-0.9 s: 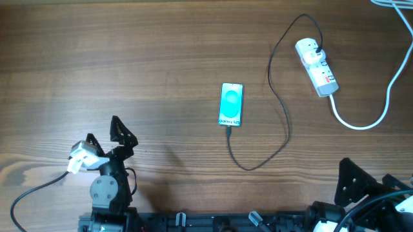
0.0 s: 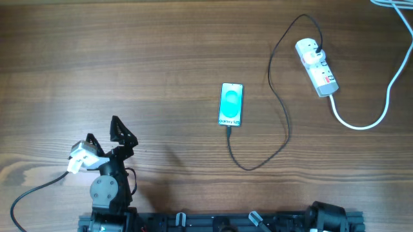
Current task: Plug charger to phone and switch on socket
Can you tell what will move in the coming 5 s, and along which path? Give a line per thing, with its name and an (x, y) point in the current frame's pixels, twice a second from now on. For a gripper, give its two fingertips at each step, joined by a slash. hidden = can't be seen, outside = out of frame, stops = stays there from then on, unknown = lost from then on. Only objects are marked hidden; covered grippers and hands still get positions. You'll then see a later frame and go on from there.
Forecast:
robot's left gripper: (91, 134)/(115, 118) (91, 134)/(115, 118) (91, 134)/(115, 118) (91, 134)/(115, 118) (90, 134)/(114, 118) (108, 125)/(141, 121) (113, 124)/(147, 123) stops
robot's right gripper: outside/(397, 231) (304, 133)/(345, 118) (304, 116)/(329, 119) (302, 117)/(332, 119) (302, 117)/(332, 119) (302, 117)/(332, 119) (302, 117)/(332, 119) (302, 117)/(334, 119) stops

